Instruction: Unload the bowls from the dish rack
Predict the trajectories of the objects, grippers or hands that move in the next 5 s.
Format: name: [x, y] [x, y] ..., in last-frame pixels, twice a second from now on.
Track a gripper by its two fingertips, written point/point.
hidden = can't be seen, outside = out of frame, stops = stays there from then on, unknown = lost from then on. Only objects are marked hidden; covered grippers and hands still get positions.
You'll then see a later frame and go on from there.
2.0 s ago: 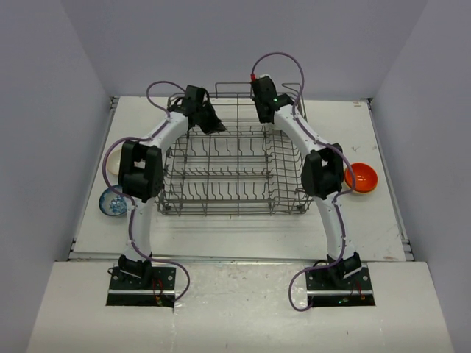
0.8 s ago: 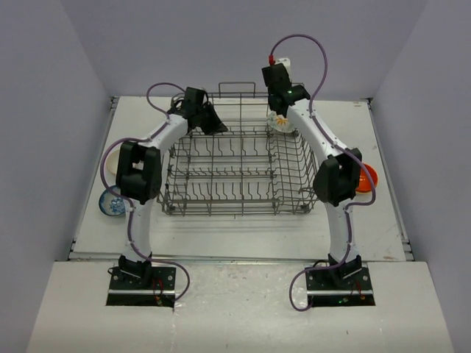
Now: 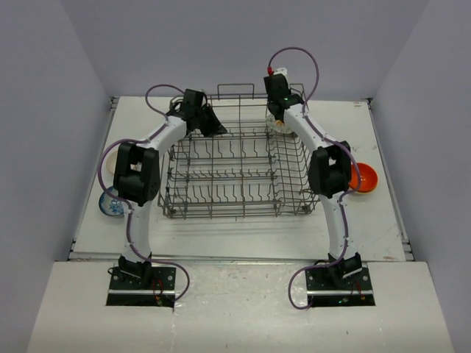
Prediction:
white bowl with orange flower: [280, 123] [281, 129] [283, 136] [284, 142] [286, 147] [285, 151] [285, 155] [285, 154] [285, 153] [286, 151] [287, 147]
robot's left gripper: [226, 132]/[226, 132] [225, 130]/[225, 130] [225, 130]/[225, 130] [226, 124]/[234, 118] [246, 136]/[254, 132] [260, 156]/[268, 151] [267, 155]/[274, 149] [268, 157]/[276, 151] [273, 158]/[281, 152] stops
robot's right gripper: [288, 109]/[288, 109] [290, 120]/[290, 120] [289, 134]/[289, 134] [292, 141]/[292, 141] [292, 142]/[292, 142] [292, 149]/[292, 149] [292, 152]/[292, 152] [283, 138]/[290, 138] [298, 132]/[312, 133] [303, 134]/[317, 135] [305, 133]/[320, 135]

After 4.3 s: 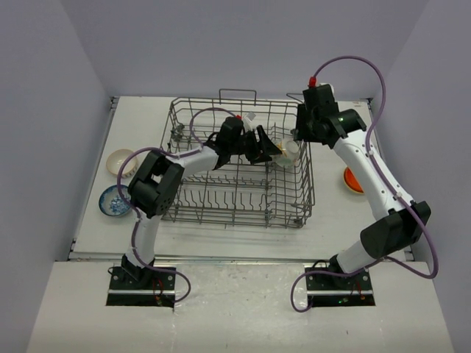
white bowl with orange flower: [286, 152] [287, 149] [288, 145] [289, 143] [289, 143] [288, 143] [288, 143] [288, 143] [288, 143] [290, 140] [293, 138]
robot's left gripper: [272, 159]/[281, 153] [271, 160]/[281, 155] [274, 154]/[285, 149] [277, 152]/[287, 147] [284, 136]/[296, 133] [263, 129]/[275, 124] [259, 140]/[272, 136] [267, 140]/[279, 135] [272, 144]/[284, 138] [282, 140]/[288, 136] [288, 136]/[290, 134]
robot's right gripper: [301, 135]/[315, 136] [305, 133]/[319, 135] [306, 133]/[320, 134] [310, 135]/[325, 137] [318, 137]/[318, 137] stops

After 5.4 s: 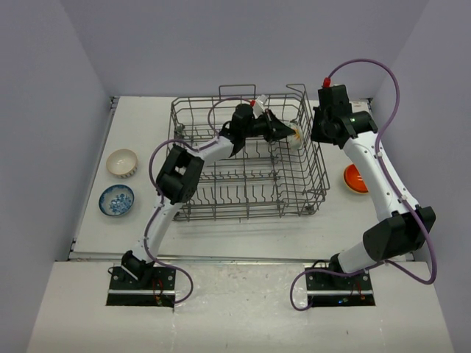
white bowl with orange flower: [294, 136] [290, 135] [277, 127] [217, 111] [152, 121] [126, 141] [120, 168] [117, 195] [117, 200] stops
robot's left gripper: [295, 134]/[295, 134] [293, 133]/[293, 133] [284, 128]/[284, 128] [226, 105]/[226, 105] [161, 109]/[161, 109] [141, 132]/[141, 132] [130, 165]/[130, 165] [126, 188]/[126, 188] [127, 192]/[127, 192] [130, 197]/[130, 197] [124, 200]/[132, 196]

